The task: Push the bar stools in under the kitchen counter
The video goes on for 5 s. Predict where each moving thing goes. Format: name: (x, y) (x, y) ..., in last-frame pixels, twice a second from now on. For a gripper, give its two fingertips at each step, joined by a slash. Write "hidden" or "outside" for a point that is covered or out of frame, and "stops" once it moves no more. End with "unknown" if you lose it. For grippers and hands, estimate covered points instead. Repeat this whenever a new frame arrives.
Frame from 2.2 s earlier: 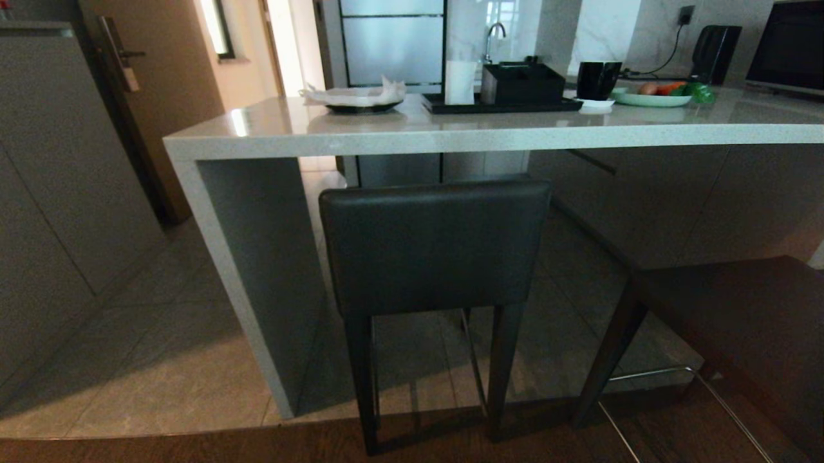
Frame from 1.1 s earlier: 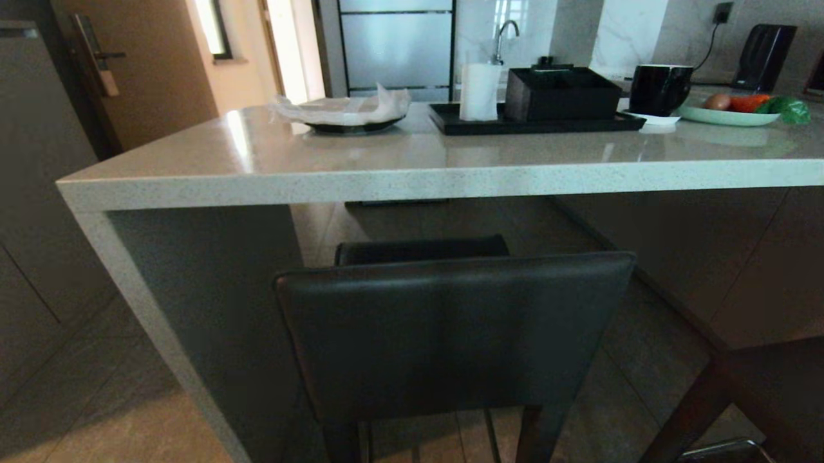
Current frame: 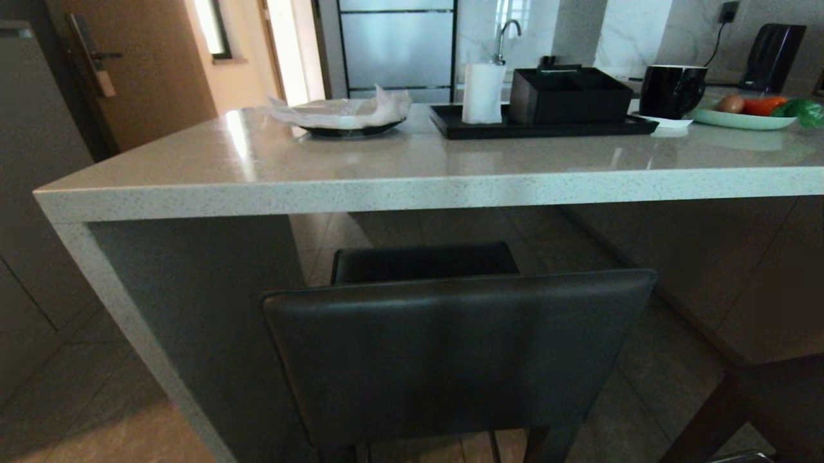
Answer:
robot's left gripper: outside outside outside outside (105, 405)/outside (137, 377)/(166, 443) (195, 362)/(227, 414) (226, 338)/(261, 376) (256, 323)/(285, 363) (285, 310)/(311, 349) (290, 312)/(317, 347)
robot's right gripper: outside outside outside outside outside (739, 417)/(780, 366) (669, 366)/(702, 315) (625, 350)/(653, 303) (603, 349)/(626, 302) (572, 334)/(593, 290) (547, 330)/(568, 286)

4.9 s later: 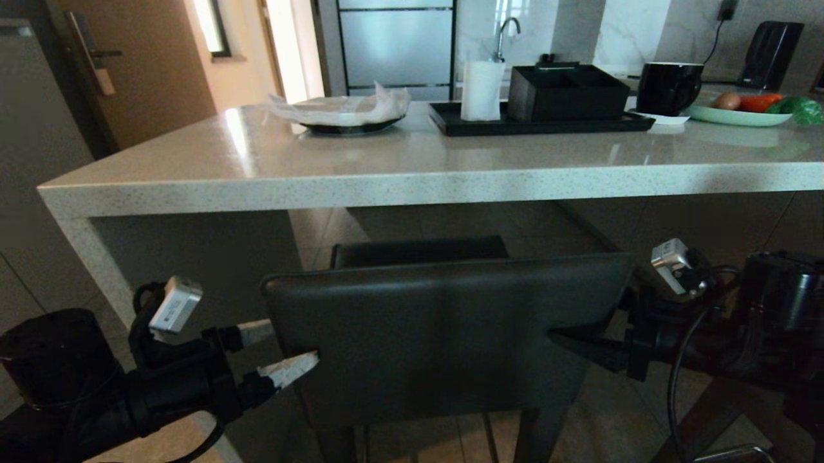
dark leather bar stool: (447, 352) (449, 350) (449, 350) (449, 345) (455, 344) (464, 344) (473, 345) stops
dark leather bar stool: (775, 419) (775, 419) (775, 419) (768, 405) (759, 384) (749, 362) (740, 340) (731, 325) (726, 319) stops
robot's left gripper: (289, 313)/(317, 348) (289, 308)/(317, 342) (292, 308)/(319, 343) (304, 311)/(331, 352) (310, 311)/(337, 356) (315, 314)/(342, 362) (331, 326)/(355, 384) (329, 328)/(353, 390) (326, 323)/(352, 381) (280, 330)/(310, 375) (190, 295)/(232, 328)
robot's right gripper: (549, 329)/(570, 285) (561, 330)/(580, 289) (562, 346)/(569, 295) (561, 351)/(567, 298) (562, 353)/(568, 299) (562, 352)/(570, 300) (563, 345)/(575, 297) (562, 344)/(575, 297) (565, 343)/(579, 298) (595, 356)/(608, 311) (674, 335)/(700, 302)

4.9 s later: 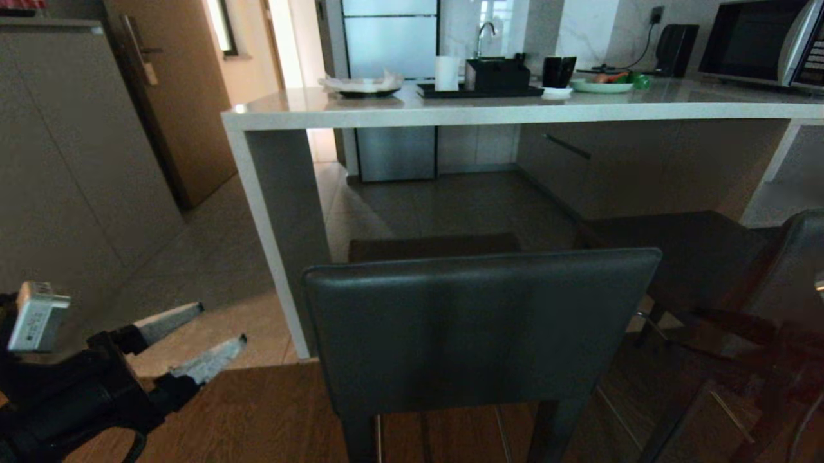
robot's left gripper: (204, 300)/(245, 334) (111, 284)/(176, 298) (13, 263)/(115, 259) outside/(58, 287) outside/(2, 437) outside outside outside outside outside outside
robot's right gripper: (663, 341)/(688, 306) (745, 290)/(794, 290) outside outside outside outside outside outside outside outside outside

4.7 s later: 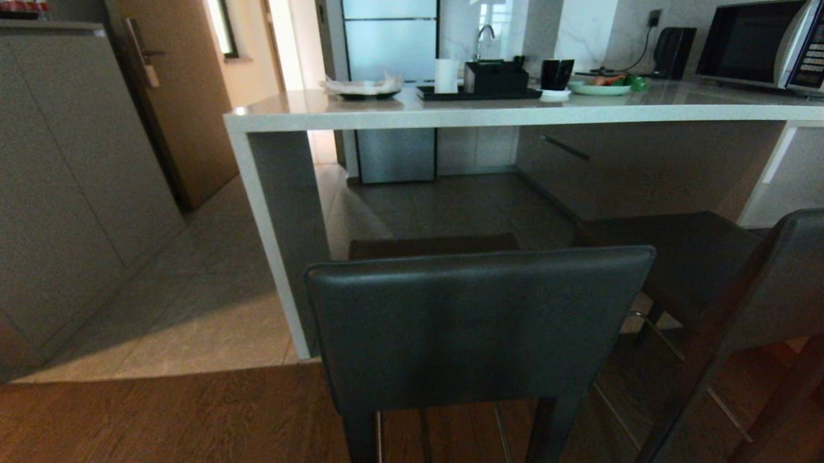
dark leather bar stool: (476, 347) (474, 347) (439, 347) (361, 347) (285, 347) (224, 345) (180, 344) (144, 342) (122, 341) stops
dark leather bar stool: (726, 319) (725, 319) (711, 319) (686, 318) (659, 316) (621, 315) (577, 316) (523, 317) (479, 318) (470, 319) (470, 319)

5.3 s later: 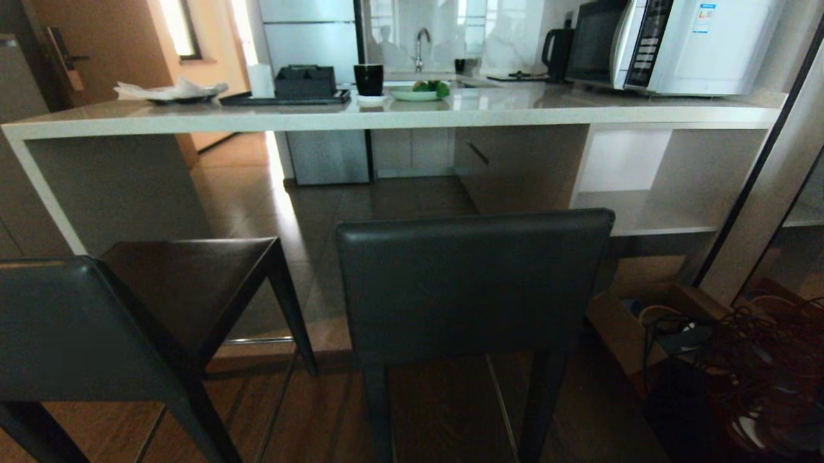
dark leather bar stool: (116, 342) (106, 361) stops
dark leather bar stool: (470, 319) (478, 337) stops
robot's left gripper: outside outside outside outside outside outside outside outside/(73, 390) (225, 279)/(284, 315) (308, 305)/(359, 344) (325, 301)/(376, 335)
robot's right gripper: outside outside outside outside outside outside outside outside (699, 283)/(762, 259) (626, 321)/(658, 280) (611, 308)/(643, 277)

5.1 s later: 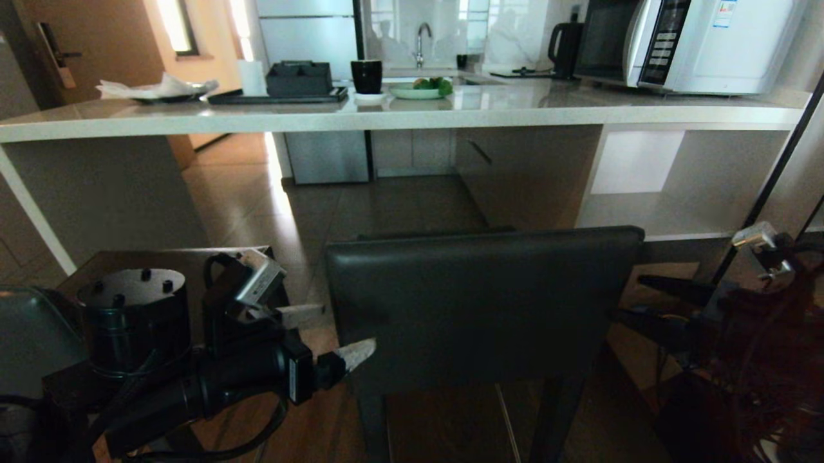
dark leather bar stool: (479, 338) (479, 338) (478, 337) (473, 329) (465, 320) (455, 314) (449, 314) (440, 310) stops
robot's left gripper: (326, 300)/(377, 333) (337, 290)/(388, 321) (348, 292)/(398, 321) (367, 288)/(418, 319) (375, 292)/(426, 324) (372, 287)/(423, 316) (336, 271)/(385, 295) (322, 263)/(370, 284) (319, 257)/(366, 278) stops
robot's right gripper: (609, 305)/(640, 274) (585, 286)/(612, 257) (556, 286)/(581, 255) (541, 265)/(568, 236) (521, 254)/(553, 227) (511, 249)/(548, 225) (514, 256)/(550, 231) (514, 261)/(550, 235) (514, 262)/(548, 236) stops

